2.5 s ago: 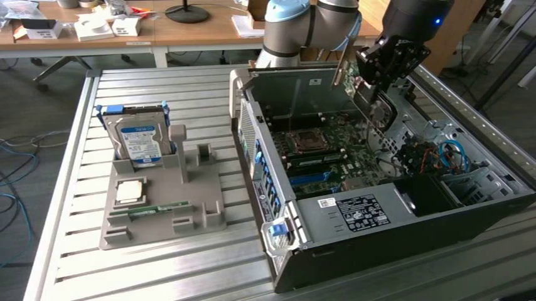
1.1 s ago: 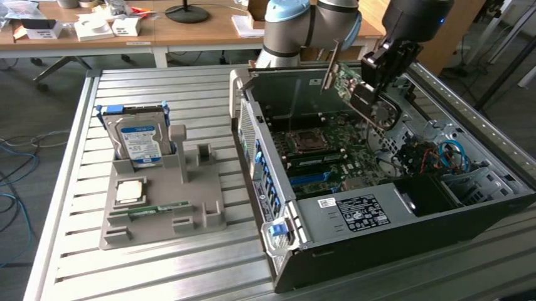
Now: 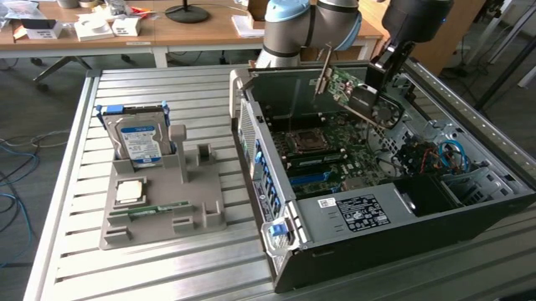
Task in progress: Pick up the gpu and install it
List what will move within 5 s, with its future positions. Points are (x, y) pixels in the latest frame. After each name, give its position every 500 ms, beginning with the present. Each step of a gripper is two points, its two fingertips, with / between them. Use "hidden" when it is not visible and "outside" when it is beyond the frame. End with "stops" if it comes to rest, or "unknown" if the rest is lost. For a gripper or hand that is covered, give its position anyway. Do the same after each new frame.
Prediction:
green graphics card with black fan: (360, 96) (359, 97) (358, 98) (357, 99) (357, 100) (356, 101) (355, 102) stops

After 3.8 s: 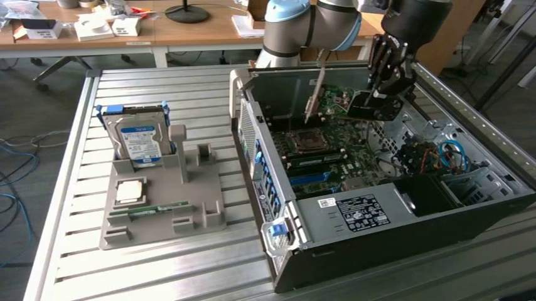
green graphics card with black fan: (354, 104) (354, 104) (354, 105) (354, 106) (354, 107) (353, 108) (353, 110) (351, 113) (349, 116) (348, 119) (346, 120)
black two-finger gripper: (373, 100)/(373, 95) (372, 101)/(372, 96) (372, 102)/(372, 97) (372, 103)/(372, 98) (372, 104)/(371, 99) (372, 105)/(371, 100) (371, 107)/(370, 102) (369, 110)/(368, 105) (366, 114)/(365, 109) (364, 117)/(363, 112) (363, 118)/(362, 113)

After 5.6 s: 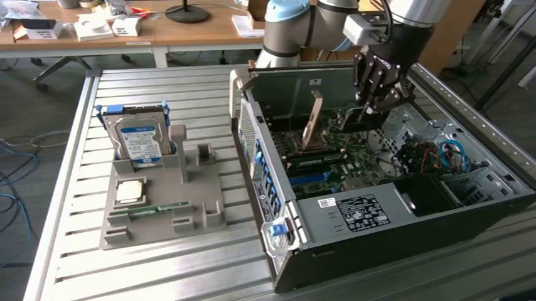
green graphics card with black fan: (345, 121) (343, 123) (341, 126) (339, 128) (338, 131) (336, 134) (334, 137) (332, 139) stops
black two-finger gripper: (362, 120)/(361, 115) (360, 121)/(359, 116) (358, 123)/(357, 118) (356, 126)/(355, 121) (354, 129)/(353, 124) (351, 132)/(351, 127) (349, 135)/(348, 130) (348, 137)/(347, 132) stops

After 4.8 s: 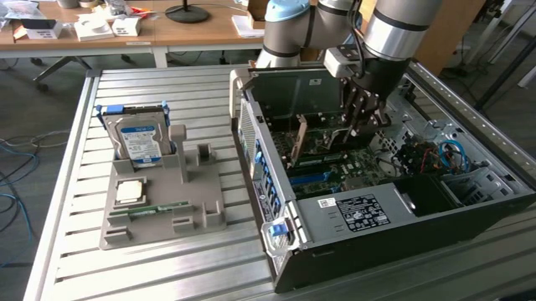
green graphics card with black fan: (332, 140) (331, 142) (331, 143) (330, 144) (329, 146) (329, 147) (328, 149) (327, 151) (326, 154) stops
black two-finger gripper: (348, 139)/(347, 134) (347, 141)/(346, 136) (347, 143)/(346, 138) (346, 144)/(345, 139) (345, 145)/(344, 140) (346, 146)/(345, 141) (344, 148)/(344, 143) (343, 151)/(342, 146) (341, 153)/(340, 148) (339, 155)/(338, 150) (337, 157)/(337, 152)

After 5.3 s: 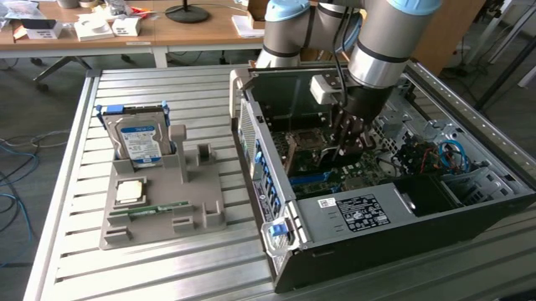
green graphics card with black fan: (323, 158) (321, 159) (319, 159) (317, 159) (315, 159) (314, 159) stops
black two-finger gripper: (337, 158)/(336, 153) (334, 159)/(333, 154) (332, 159)/(331, 154) (330, 159)/(330, 154) (329, 159)/(328, 154) (327, 159)/(326, 154) stops

